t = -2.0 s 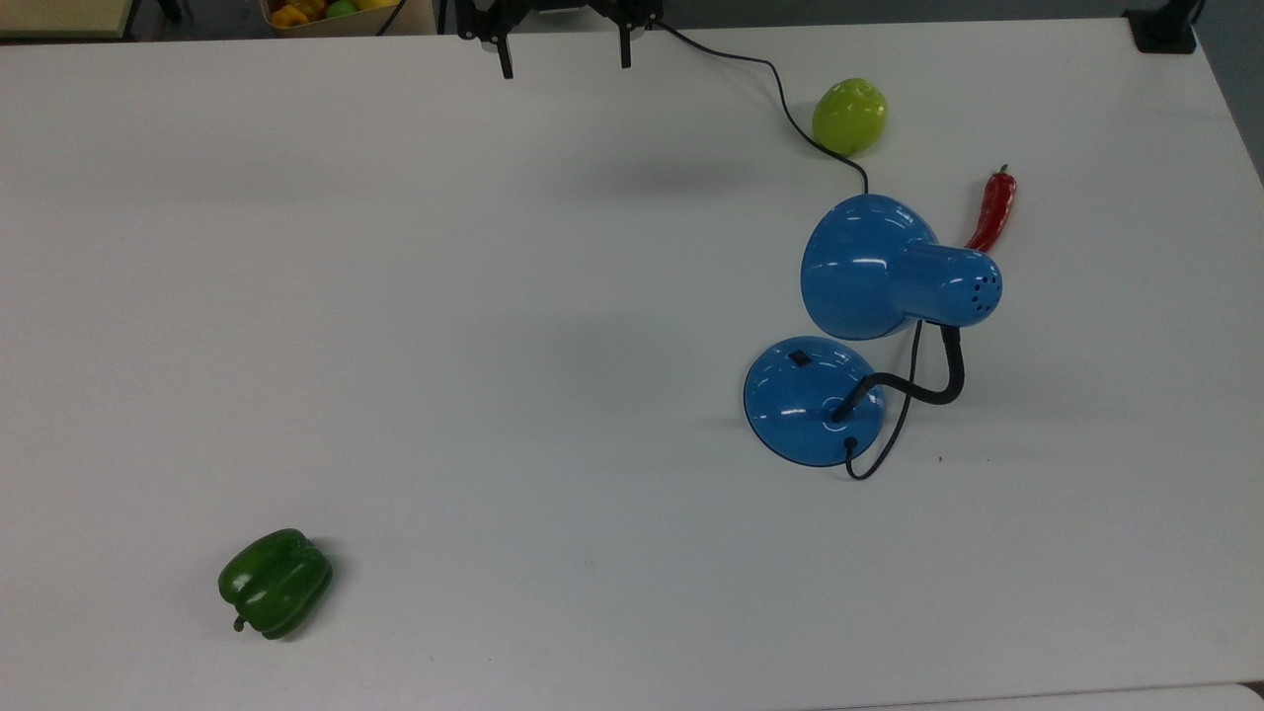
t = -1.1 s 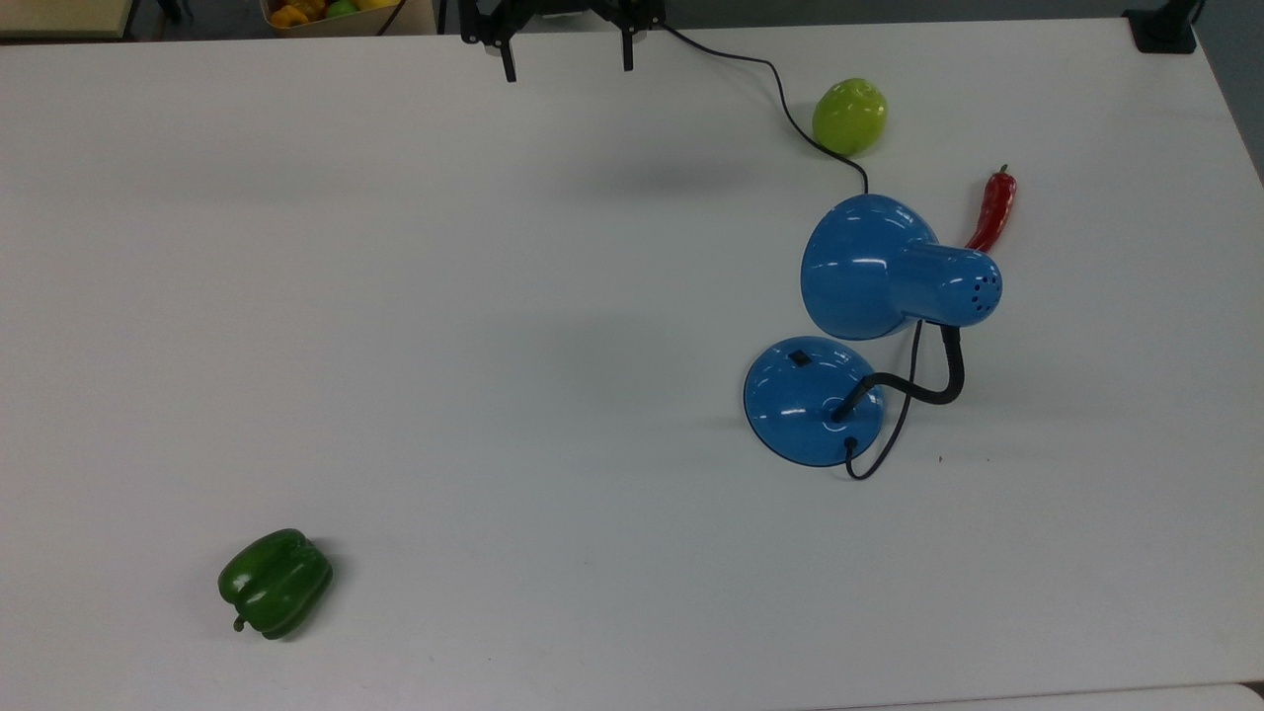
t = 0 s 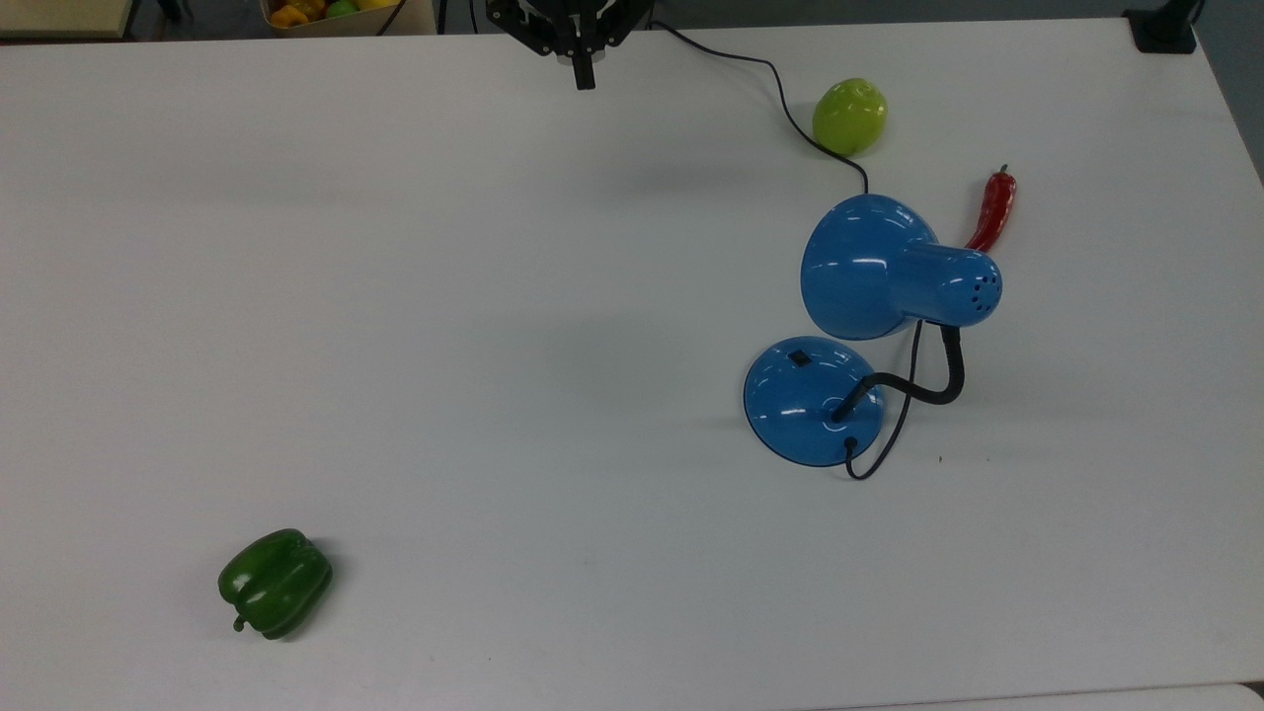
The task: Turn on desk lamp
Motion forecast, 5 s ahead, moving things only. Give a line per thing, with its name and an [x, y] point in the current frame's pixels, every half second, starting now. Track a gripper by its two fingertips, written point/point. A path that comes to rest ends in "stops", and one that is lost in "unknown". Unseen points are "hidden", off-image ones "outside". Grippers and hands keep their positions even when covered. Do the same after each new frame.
gripper: [584, 82]/[585, 82] [608, 97]/[609, 96] [669, 165]/[670, 165] [702, 222]/[703, 222] [730, 280]/[731, 280] [755, 320]/[756, 320] [781, 343]/[782, 343] [784, 355]/[784, 355] [800, 356]/[801, 356] stops

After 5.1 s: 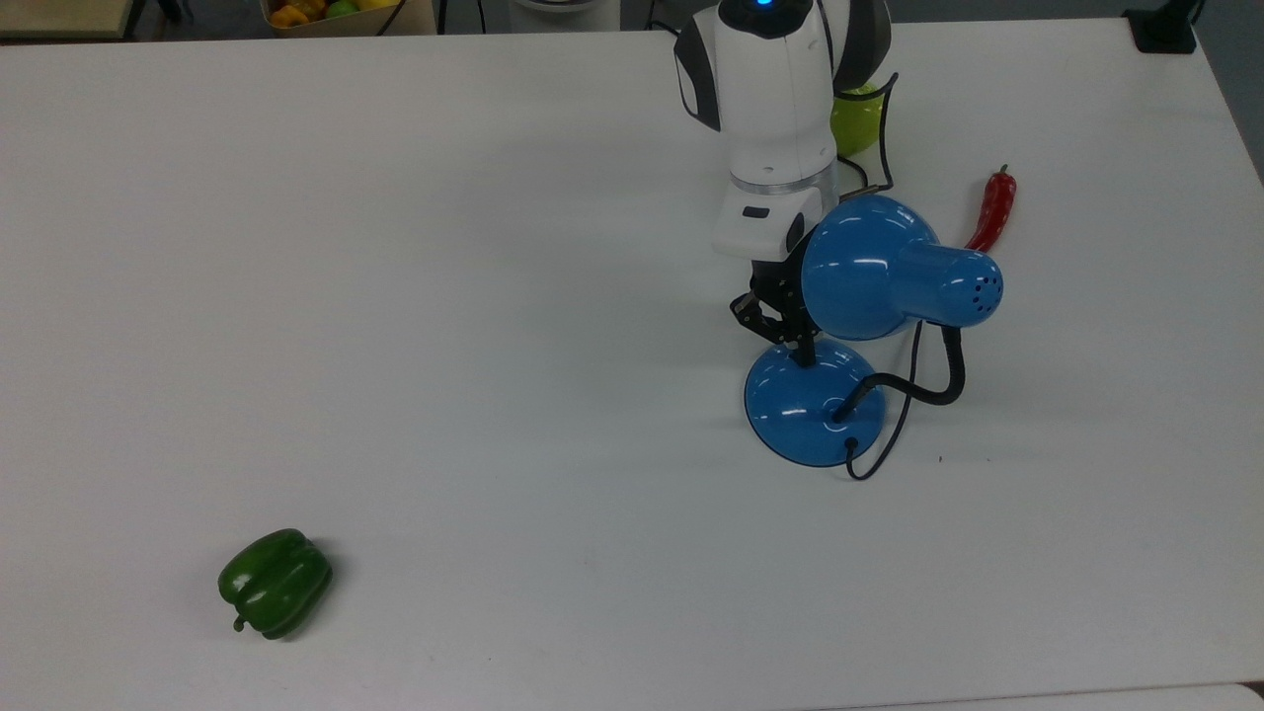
gripper: [805, 362]/[806, 362] [807, 362]/[808, 362] [807, 362]/[808, 362] [808, 365]/[809, 364] [809, 365]/[809, 364] [809, 359]/[810, 358] [776, 324]/[776, 324] [725, 241]/[736, 238] [605, 117]/[690, 103] [503, 18]/[609, 9] [485, 39]/[593, 33]

